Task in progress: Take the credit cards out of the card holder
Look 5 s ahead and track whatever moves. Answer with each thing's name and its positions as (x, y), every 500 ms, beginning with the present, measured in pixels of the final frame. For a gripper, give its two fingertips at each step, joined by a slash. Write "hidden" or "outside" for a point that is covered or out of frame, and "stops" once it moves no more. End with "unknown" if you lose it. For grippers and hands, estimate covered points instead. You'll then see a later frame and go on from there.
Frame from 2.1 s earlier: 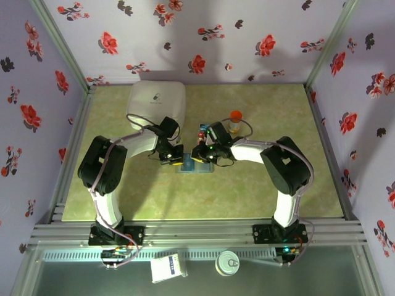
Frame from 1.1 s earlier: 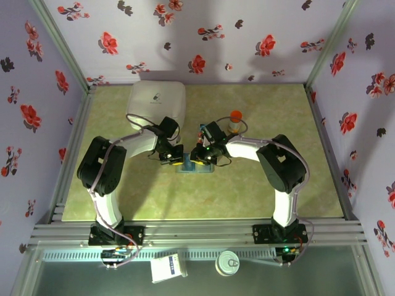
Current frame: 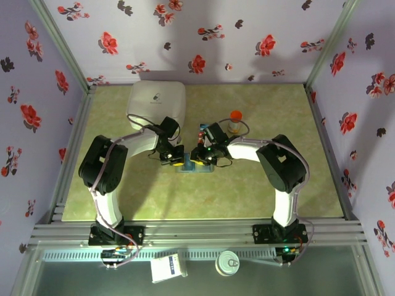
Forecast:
blue credit card: (188, 162) (188, 162) (188, 162) (188, 162) (194, 162) (200, 162) (206, 151) (211, 138) (214, 130) (211, 127) (210, 129)
robot's right gripper: (192, 159)/(196, 161) (191, 159)/(194, 161) (192, 160)/(193, 161) (194, 160)/(194, 160) (197, 159)/(198, 160) (203, 159)/(203, 159) (212, 150)/(212, 150) (220, 141)/(220, 141) (215, 124)/(215, 124) (211, 123)/(211, 123) (210, 126)/(211, 122)

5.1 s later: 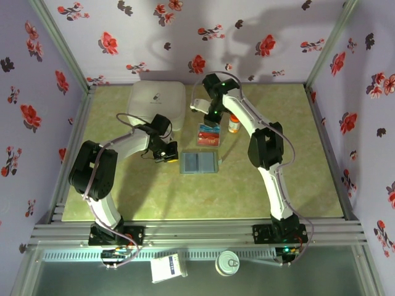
robot's left gripper: (176, 159)/(176, 159) (180, 157)/(180, 157) (182, 158)/(182, 158) (185, 163)/(185, 163) (183, 165)/(183, 165) (183, 165)/(183, 165) (183, 165)/(183, 165) (183, 164)/(183, 164) (185, 159)/(187, 158) (185, 163)/(190, 161) (188, 162)/(192, 160)
robot's right gripper: (209, 125)/(211, 121) (210, 126)/(214, 123) (201, 146)/(205, 145) (198, 159)/(203, 159) (193, 162)/(197, 163) (192, 163)/(194, 164) (193, 163)/(197, 164) (194, 163)/(198, 164) stops

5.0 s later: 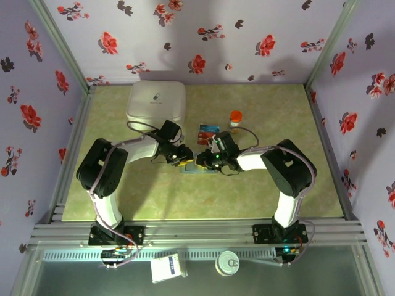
robot's left gripper: (188, 162)/(192, 160) (189, 161)/(192, 160) (193, 159)/(196, 157) (204, 156)/(209, 153) (208, 158)/(213, 156) (193, 158)/(197, 156) (186, 161)/(190, 159) (184, 159)/(188, 157) (185, 150)/(189, 149) (183, 155)/(187, 153) (186, 156)/(188, 155)
robot's right gripper: (196, 162)/(198, 163) (197, 162)/(199, 163) (205, 156)/(207, 157) (218, 153)/(222, 155) (221, 154)/(225, 156) (211, 160)/(215, 162) (204, 162)/(207, 163) (200, 157)/(204, 158) stops

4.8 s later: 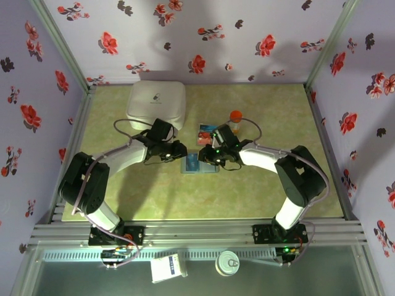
robot's left gripper: (184, 156)/(186, 155) (186, 159)/(188, 158) (185, 162)/(186, 162) stops

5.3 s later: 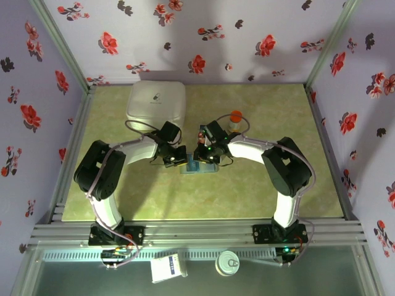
blue credit card: (193, 163) (193, 162) (193, 162) (192, 162) (192, 162) (192, 160) (196, 161) (205, 161) (213, 153) (216, 139) (213, 126)
robot's left gripper: (186, 163)/(186, 163) (186, 163)/(186, 163) (186, 163)/(186, 163) (186, 163)/(186, 163) (185, 163)/(185, 163) (185, 163)/(185, 163) (185, 163)/(185, 163) (183, 162)/(183, 162) (180, 159)/(180, 159) (171, 163)/(171, 163) (166, 165)/(166, 165)
robot's right gripper: (196, 159)/(199, 160) (196, 162)/(200, 163) (196, 161)/(199, 162) (195, 161)/(198, 162) (195, 161)/(197, 161) (195, 158)/(196, 158) (201, 160)/(201, 160) (208, 160)/(208, 160) (216, 151)/(216, 151) (218, 136)/(218, 136) (213, 125)/(213, 124)

